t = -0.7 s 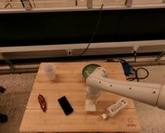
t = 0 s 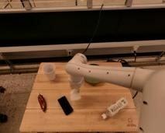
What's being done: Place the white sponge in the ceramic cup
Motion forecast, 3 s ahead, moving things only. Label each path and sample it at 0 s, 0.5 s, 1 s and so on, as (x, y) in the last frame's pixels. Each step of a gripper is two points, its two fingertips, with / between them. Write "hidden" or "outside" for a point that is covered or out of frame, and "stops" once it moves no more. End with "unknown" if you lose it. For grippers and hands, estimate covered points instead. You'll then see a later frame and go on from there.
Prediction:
white sponge: (75, 95) (66, 83) (60, 75) (53, 71) (50, 68) (50, 67) (50, 66)
robot's right gripper: (77, 92)/(76, 92) (67, 82)/(66, 82) (61, 73)/(60, 73) (54, 69)/(53, 68) (51, 63)/(50, 63) (56, 63)/(49, 60) (59, 65)/(43, 60)

